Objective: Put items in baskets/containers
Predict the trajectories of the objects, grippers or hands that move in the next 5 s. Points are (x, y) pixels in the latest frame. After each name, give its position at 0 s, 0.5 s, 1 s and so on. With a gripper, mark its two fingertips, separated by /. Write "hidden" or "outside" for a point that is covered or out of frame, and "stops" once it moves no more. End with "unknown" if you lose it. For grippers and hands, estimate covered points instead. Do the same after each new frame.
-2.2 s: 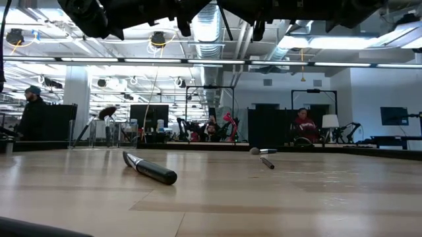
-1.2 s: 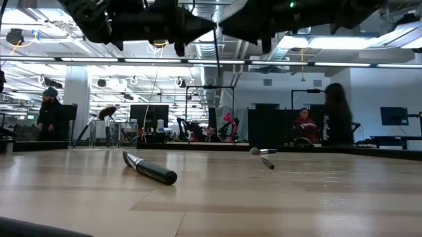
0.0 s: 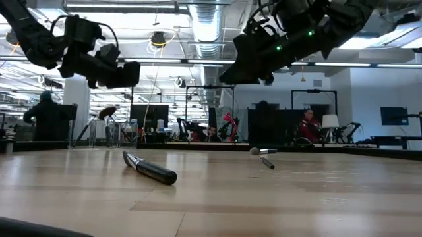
thin black makeup brush with silver ferrule: (133, 79) (130, 98) (128, 118) (133, 126) stops
thin black fine-tipped makeup brush: (266, 162) (266, 162) (266, 162) (266, 162) (266, 162) (267, 162) (276, 162) (281, 162) stops
robot's left gripper: (134, 85)/(135, 85) (130, 106)/(131, 106) (131, 109)/(133, 109) (130, 102)/(136, 102) (155, 57)/(158, 53) (170, 18)/(168, 12) (167, 9)/(165, 3) (160, 5)/outside (160, 8)/(158, 2) stops
robot's right gripper: (219, 81)/(223, 83) (215, 74)/(219, 77) (216, 75)/(220, 78) (216, 75)/(220, 78) (229, 102)/(234, 105) (226, 94)/(232, 97) (254, 150)/(262, 152) (262, 158)/(270, 158) (272, 159)/(278, 158) (273, 164)/(276, 163) (272, 167)/(272, 167)

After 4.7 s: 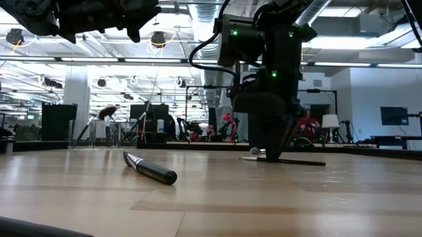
thin black fine-tipped makeup brush: (282, 161) (281, 161) (265, 123) (252, 61) hidden (213, 1) (208, 2) (203, 3) (201, 14) (185, 54) (163, 79)
robot's left gripper: (160, 9)/(158, 3) (161, 10)/(158, 4) (162, 15)/(161, 10) (156, 3)/outside outside outside outside outside outside (193, 53)/(193, 53) (162, 81)/(163, 81)
robot's right gripper: (275, 164)/(275, 164) (275, 171)/(275, 171) (249, 119)/(249, 119) (235, 53)/(235, 53) outside outside outside outside outside (227, 38)/(231, 40) (233, 53)/(237, 53)

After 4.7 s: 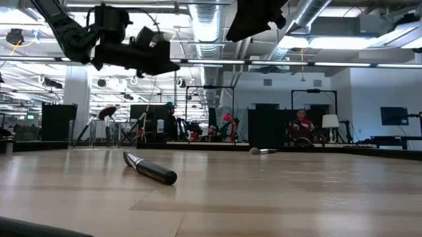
thin black fine-tipped makeup brush: (175, 76) (155, 80) (137, 89) (129, 103) (128, 114) (128, 124) (127, 128) stops
robot's left gripper: (179, 68)/(180, 68) (153, 84)/(154, 84) (142, 86)/(143, 86) (131, 93)/(133, 93) (132, 97)/(133, 97) (131, 100)/(134, 100) (131, 100)/(134, 100) (148, 59)/(151, 57) (155, 34)/(156, 32) (156, 23)/(155, 21) (156, 26)/(156, 23)
robot's right gripper: (228, 41)/(232, 42) (242, 74)/(245, 73) (247, 84)/(251, 83) (247, 83)/(250, 82) (243, 82)/(246, 81) (242, 82)/(246, 81) (242, 82)/(246, 81) (252, 104)/(256, 103) (260, 117)/(260, 115) (257, 145)/(256, 143) (259, 147)/(256, 144)

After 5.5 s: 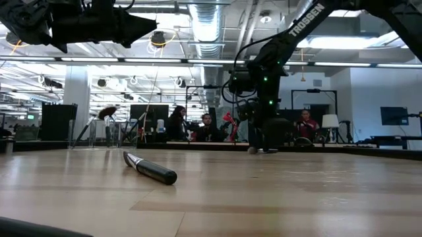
robot's right gripper: (264, 151)/(260, 147) (259, 155)/(256, 153) (256, 153)/(256, 153) (226, 120)/(226, 120) (259, 135)/(259, 135) (264, 153)/(264, 152) (264, 153)/(264, 153) (261, 146)/(261, 145) (261, 156)/(261, 155) (267, 157)/(267, 156) (268, 158)/(268, 157)

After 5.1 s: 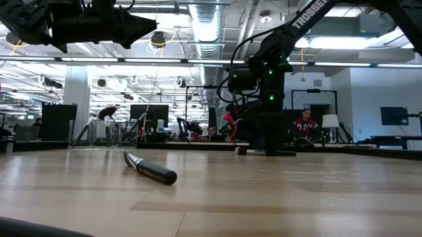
round-headed makeup brush with black handle: (265, 152) (235, 106) (216, 59) (210, 38) (209, 35) (210, 35) (210, 35) (209, 25) (206, 31) (204, 37) (202, 42)
robot's left gripper: (156, 26)/(156, 23) (156, 26)/(156, 23) (154, 19)/(152, 16) (179, 37)/(177, 32) (202, 43)/(199, 32) (202, 41)/(200, 31) (202, 41)/(200, 31) (203, 34)/(200, 24) (208, 22)/(206, 10) (215, 31)/(215, 22) (215, 32)/(215, 30)
robot's right gripper: (268, 158)/(268, 157) (243, 126)/(244, 126) (214, 65)/(214, 66) (207, 43)/(207, 44) (208, 43)/(208, 45) (207, 38)/(207, 40) (207, 39)/(207, 40) (206, 29)/(206, 31) (205, 31)/(205, 33) (196, 47)/(196, 49) (198, 41)/(198, 43)

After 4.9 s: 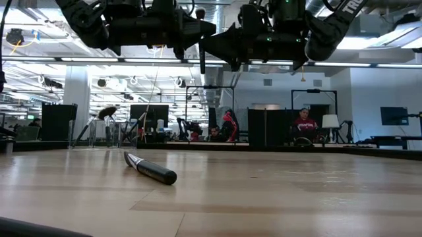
round-headed makeup brush with black handle: (202, 41) (201, 46) (187, 46) (154, 63) (121, 84) (113, 99) (112, 103) (106, 93) (95, 89) (85, 103) (86, 114)
robot's left gripper: (215, 31)/(215, 30) (215, 35)/(215, 33) (201, 37)/(201, 36) (165, 59)/(166, 59) (127, 85)/(129, 85) (120, 93)/(123, 93) (119, 96)/(120, 96) (118, 83)/(119, 83) (106, 77)/(106, 77) (96, 91)/(97, 91) (93, 100)/(97, 101)
robot's right gripper: (198, 41)/(198, 43) (199, 44)/(199, 47) (202, 62)/(202, 66) (204, 71)/(204, 74) (204, 72)/(204, 75) (204, 74)/(204, 76) (206, 76)/(206, 78) (206, 76)/(206, 79) (207, 70)/(208, 72) stops

